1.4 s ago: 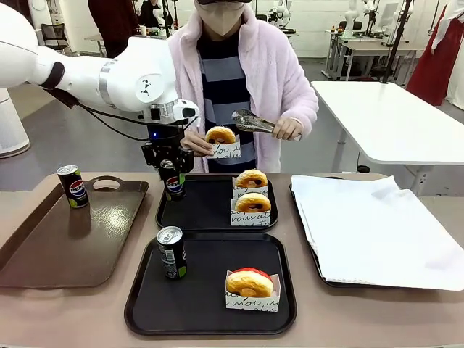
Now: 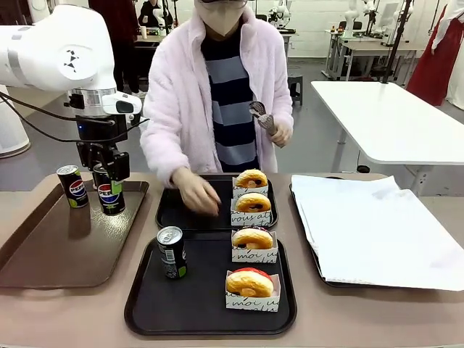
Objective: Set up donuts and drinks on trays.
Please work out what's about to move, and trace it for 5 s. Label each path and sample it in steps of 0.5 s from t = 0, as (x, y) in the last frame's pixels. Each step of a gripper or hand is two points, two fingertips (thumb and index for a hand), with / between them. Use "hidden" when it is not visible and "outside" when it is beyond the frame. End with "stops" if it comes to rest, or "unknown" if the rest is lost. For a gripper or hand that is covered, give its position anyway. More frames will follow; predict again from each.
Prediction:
black Pepsi can: (109, 190) (144, 183) (169, 182) (180, 191) stops
hand on the left: (220, 202)/(217, 215) (209, 161)/(205, 169) (199, 138)/(196, 143) (194, 141)/(191, 146) (210, 140)/(208, 144) (217, 139)/(213, 144) stops
hand on the right: (273, 126)/(270, 138) (259, 129)/(256, 140) (252, 130)/(247, 141) (252, 130)/(248, 141) (265, 131)/(260, 142) (270, 135)/(265, 146) stops
robot's left gripper: (116, 193)/(101, 186) (153, 180)/(138, 174) (183, 189)/(168, 183) (190, 193)/(170, 185) (191, 189)/(169, 180) (191, 185)/(168, 176) (147, 179)/(121, 172) (129, 186)/(103, 180) (130, 186)/(105, 179) (82, 190)/(53, 180) (47, 209)/(12, 200)

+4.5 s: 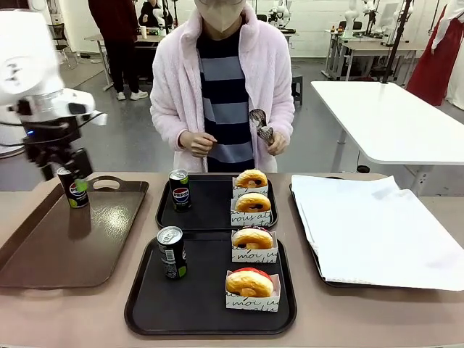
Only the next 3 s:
robot's left gripper: (82, 190)/(53, 180) (47, 209)/(12, 200) (53, 205)/(21, 199) (15, 190)/(4, 202) outside outside outside

